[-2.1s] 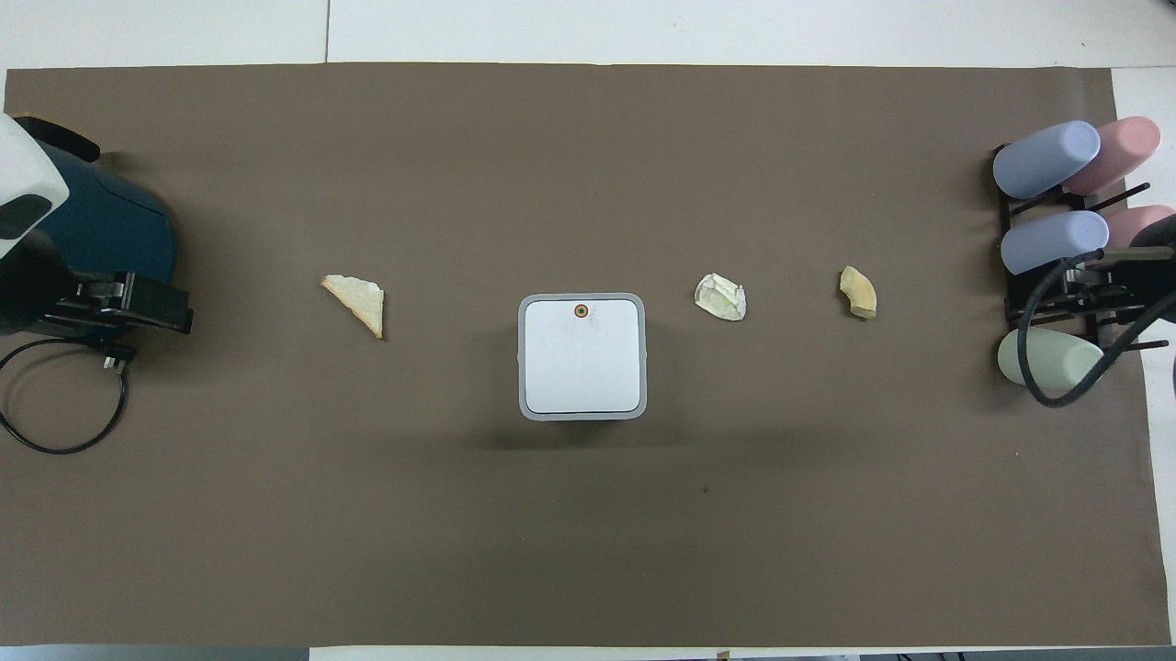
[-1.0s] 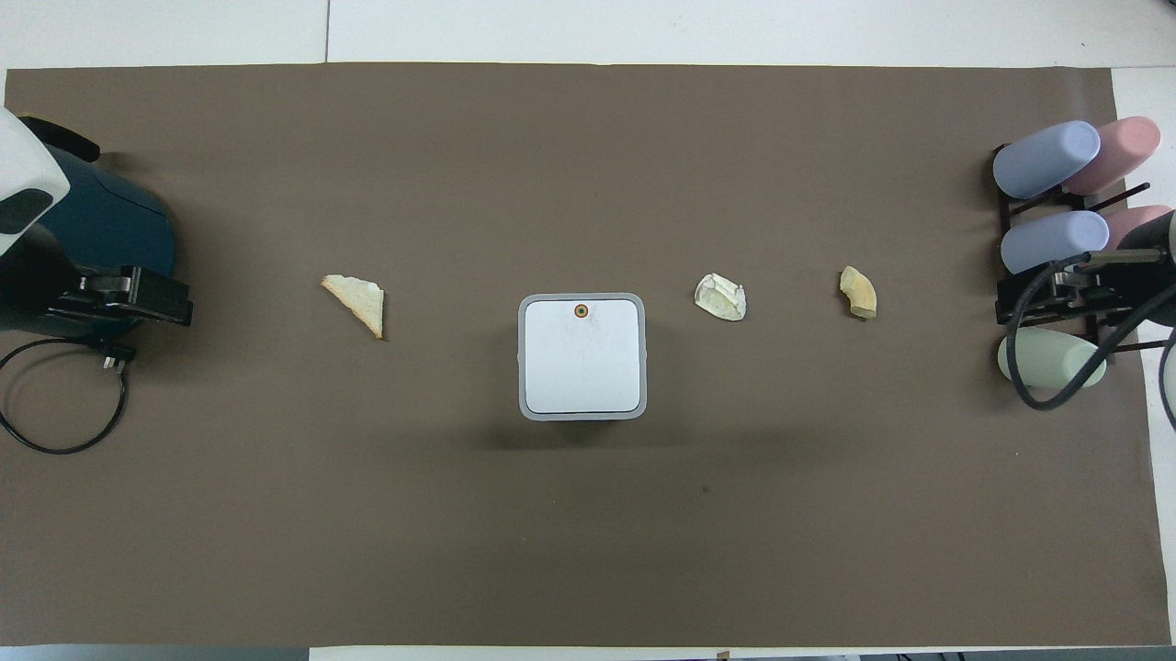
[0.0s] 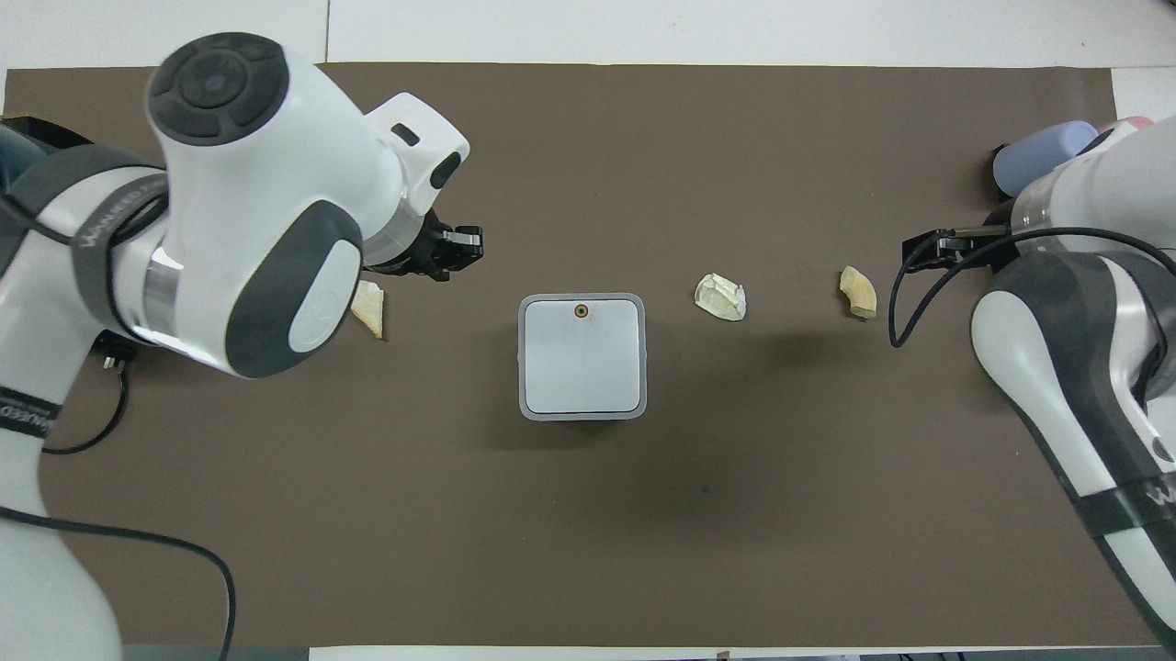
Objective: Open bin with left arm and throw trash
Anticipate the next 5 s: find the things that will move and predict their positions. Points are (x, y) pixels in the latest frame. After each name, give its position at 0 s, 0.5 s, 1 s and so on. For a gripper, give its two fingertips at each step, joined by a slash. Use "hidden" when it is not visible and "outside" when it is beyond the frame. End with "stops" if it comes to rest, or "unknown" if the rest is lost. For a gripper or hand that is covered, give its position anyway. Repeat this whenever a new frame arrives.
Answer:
white bin lid: (582, 356) (582, 356) (582, 356) (582, 356) (582, 356) (582, 356) (582, 356) (581, 374) (581, 399) stops
small yellow food scrap: (858, 292) (858, 292) (858, 291) (850, 284) (820, 282) (776, 307) (742, 327) (737, 325) (659, 340) (624, 349) (621, 356)
robot's left gripper: (440, 267)/(439, 267) (536, 268)/(535, 269) (560, 280)/(560, 280) (574, 295)/(573, 295) (576, 299)/(575, 299) (576, 300)/(575, 300) (576, 300)/(575, 300) (516, 292)/(516, 293) (371, 282)/(362, 282) (341, 271)/(269, 282) (351, 242)/(296, 286)
robot's right gripper: (992, 262)/(911, 262) (921, 281)/(855, 283) (890, 292)/(843, 305) (865, 298)/(859, 300) (826, 303)/(821, 304) (772, 337)/(768, 337) (745, 352)/(741, 352) (738, 349)/(733, 349) (663, 366)/(658, 366) (624, 378)/(617, 377) (659, 371)/(595, 365)

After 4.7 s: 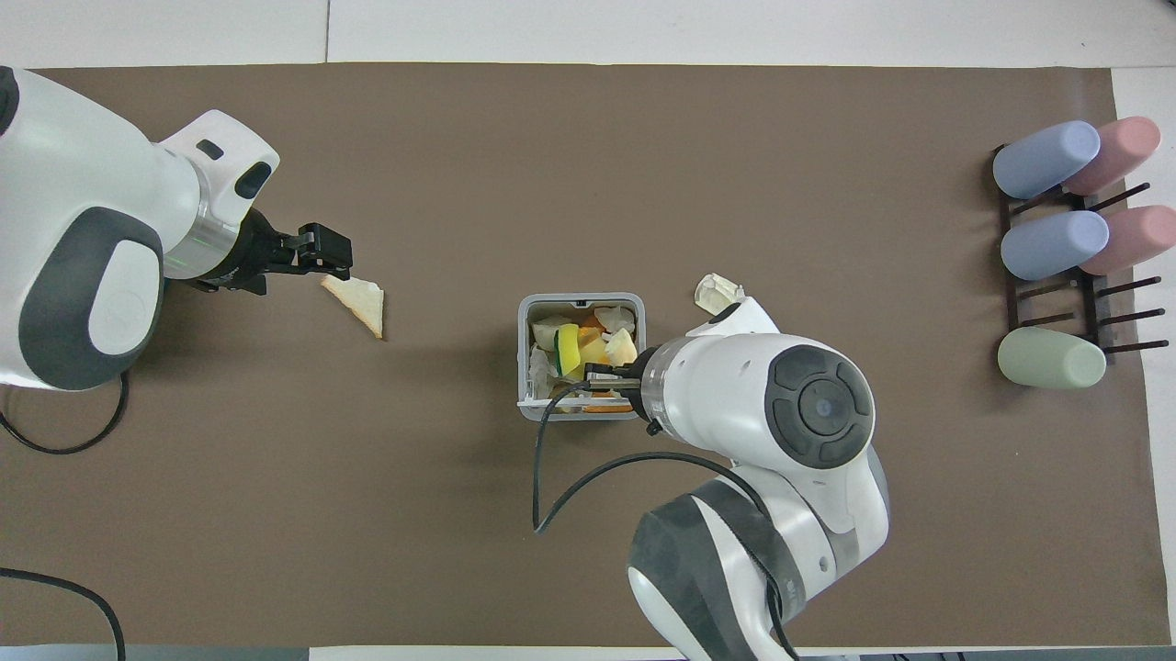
triangular bread piece: (358, 303) (358, 303) (358, 303) (358, 300) (402, 273) (484, 282) (557, 340) (561, 351) (563, 343) (566, 330) (566, 330)
crumpled white paper: (720, 296) (720, 296) (720, 296) (719, 297) (718, 297) (728, 300) (750, 308) (772, 330) (781, 355) (715, 362) (609, 370)
robot's left gripper: (340, 256)/(270, 281) (362, 247)/(321, 299) (372, 266)/(342, 318) (366, 284)/(354, 304) (367, 235)/(353, 253) (519, 258)/(507, 265) (575, 316)/(561, 319) (586, 322)/(546, 328) (589, 297)/(514, 313) (467, 239)/(386, 262) (269, 257)/(178, 264)
robot's right gripper: (636, 378)/(605, 375) (688, 352)/(616, 343) (768, 275)/(700, 282) (746, 270)/(693, 301) (727, 280)/(708, 293) (726, 286)/(725, 287) (751, 294)/(750, 295) (775, 319)/(774, 319) (789, 340)/(787, 340) (722, 344)/(720, 344) (619, 350)/(617, 350)

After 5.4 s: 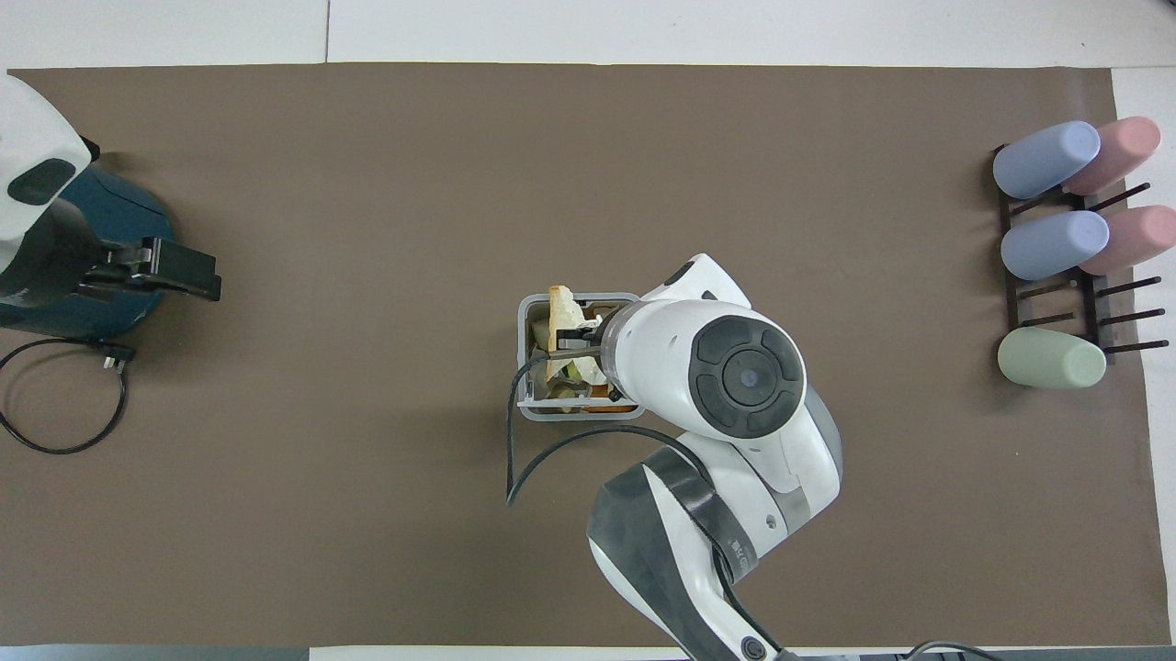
robot's left gripper: (208, 288)/(108, 290) (191, 315)/(90, 319) (173, 310)/(69, 316) (180, 312)/(76, 316) (193, 311)/(87, 311) (194, 301)/(88, 301) stops
robot's right gripper: (601, 337)/(599, 337) (583, 334)/(582, 334) (588, 342)/(587, 342) (607, 358)/(605, 358) (607, 358)/(605, 358) (620, 352)/(576, 355) (648, 334)/(568, 338) (806, 284)/(726, 277) (931, 281)/(850, 262) (1017, 286)/(928, 270) (1071, 268)/(970, 252)

